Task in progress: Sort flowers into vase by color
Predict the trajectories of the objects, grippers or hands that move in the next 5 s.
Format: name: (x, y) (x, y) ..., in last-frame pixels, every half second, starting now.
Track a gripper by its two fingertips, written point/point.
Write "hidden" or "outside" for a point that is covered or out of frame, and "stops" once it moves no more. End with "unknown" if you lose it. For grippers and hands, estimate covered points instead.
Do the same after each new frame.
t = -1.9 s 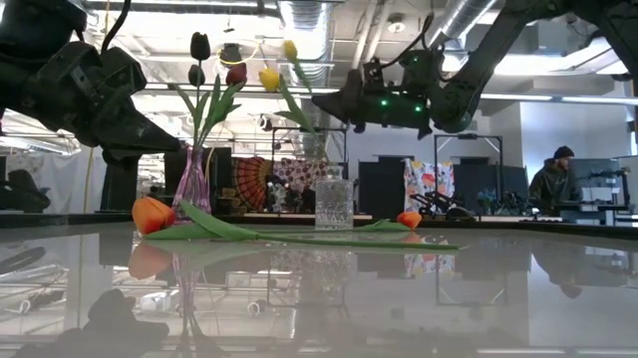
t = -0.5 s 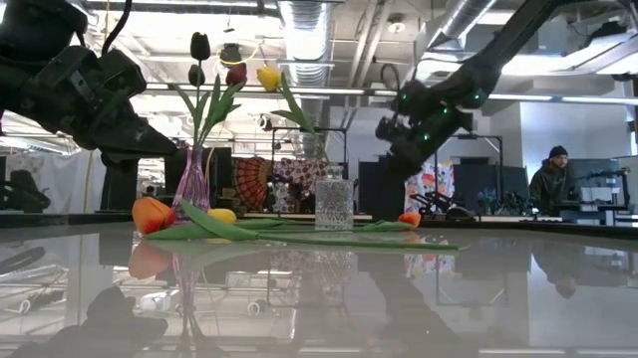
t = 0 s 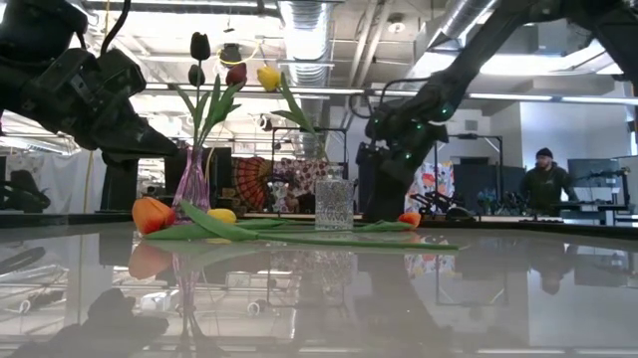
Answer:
yellow tulip: (284, 223) (284, 223) (338, 160) (382, 82) (371, 17) (355, 4) (353, 4) (353, 4) hidden (321, 25) (324, 22)
robot's left gripper: (176, 151)/(175, 150) (175, 153)/(174, 152) (175, 153)/(174, 152) (172, 153)/(171, 151) (194, 33)/(193, 31) outside outside outside outside (337, 28)/(337, 28) (338, 24)/(338, 22)
robot's right gripper: (362, 218)/(361, 219) (375, 232)/(374, 231) (377, 184)/(377, 184) (412, 104)/(412, 104) (388, 26)/(388, 27) (362, 24)/(362, 25) (354, 32)/(354, 33) (355, 29)/(354, 33) outside/(356, 19) outside/(319, 5) outside

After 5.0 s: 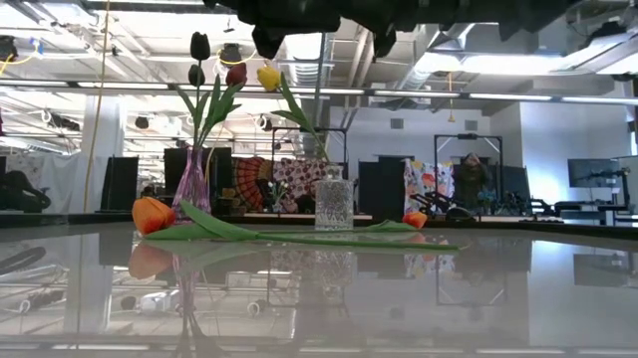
yellow tulip: (324, 22) (350, 22) (354, 68) (347, 101) (352, 127) (352, 127) hidden hidden hidden (351, 127) (351, 127)
orange tulip: (254, 229) (254, 229) (254, 229) (254, 229) (254, 229) (254, 229) (254, 229) (256, 230) (257, 231) (312, 137) (332, 81)
robot's left gripper: (338, 24)/(338, 22) (282, 59)/(280, 50) (243, 85)/(241, 77) (236, 91)/(234, 84) (235, 91)/(234, 83) (213, 101)/(207, 93) (190, 132)/(186, 126) stops
robot's right gripper: outside (341, 39)/(341, 40) (346, 84)/(347, 85) (337, 120)/(339, 121) (360, 137)/(369, 146) (382, 126)/(379, 146) (288, 194)/(298, 200) (263, 241)/(275, 240) (294, 274)/(294, 274) (316, 150)/(316, 150) (340, 65)/(340, 65)

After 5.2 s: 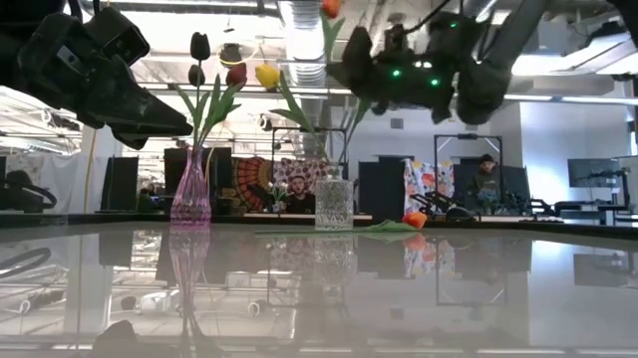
orange tulip: (329, 70) (327, 64) (325, 74) (326, 78) (327, 80) (326, 79) (320, 89) (315, 104) (311, 116) (308, 127) (308, 127)
robot's right gripper: (328, 64)/(328, 65) (324, 66)/(324, 66) (322, 80)/(322, 80) (323, 82)/(324, 82) (325, 82)/(325, 82) (323, 76)/(323, 76) (322, 82)/(322, 82) (311, 102)/(313, 103) (329, 109)/(335, 112) (393, 156)/(393, 158) (389, 208)/(386, 206)

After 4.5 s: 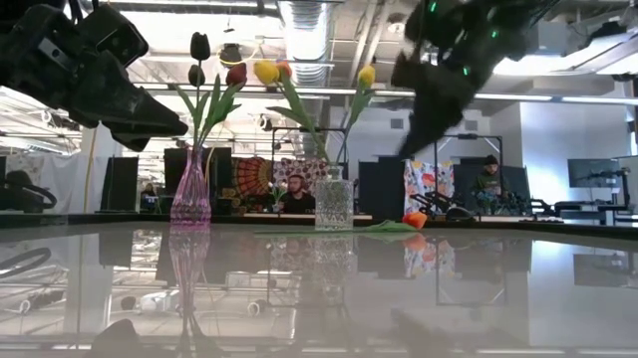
yellow tulip: (349, 127) (344, 130) (340, 132) stops
orange tulip: (363, 228) (363, 228) (368, 219) (392, 173) (408, 131) (396, 99) (384, 68) (380, 88) (370, 101) (353, 103) (349, 108)
robot's left gripper: (184, 128)/(177, 122) (187, 127)/(181, 119) (183, 138)/(176, 133) (182, 141)/(175, 135) (182, 141)/(175, 135) (186, 134)/(180, 128) (187, 133)/(181, 127) (185, 136)/(179, 130) stops
robot's right gripper: (393, 156)/(393, 158) (389, 208)/(386, 206) (373, 231)/(370, 229) (399, 223)/(399, 223) (413, 119)/(413, 119) (410, 55)/(410, 55) (389, 62)/(389, 61) (382, 88)/(381, 88) (373, 95)/(372, 94) (356, 93)/(354, 92) (347, 105)/(338, 94)

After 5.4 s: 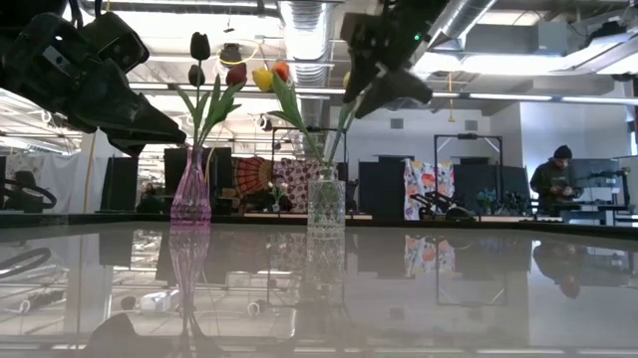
robot's left gripper: (183, 136)/(176, 130) (185, 133)/(178, 127) (198, 96)/(191, 87) (229, 38)/(225, 31) (170, 18)/(162, 6) (157, 56)/(148, 45) (154, 89)/(145, 81) (154, 100)/(145, 92) (152, 109)/(143, 102) stops
robot's right gripper: (354, 117)/(344, 102) (404, 36)/(390, 44) (455, 50)/(441, 66) (438, 67)/(427, 78) (446, 82)/(443, 92) (454, 105)/(452, 111) (471, 139)/(471, 141) (486, 161)/(486, 161) (486, 144)/(486, 144) (481, 137)/(481, 138) (481, 138)/(481, 139)

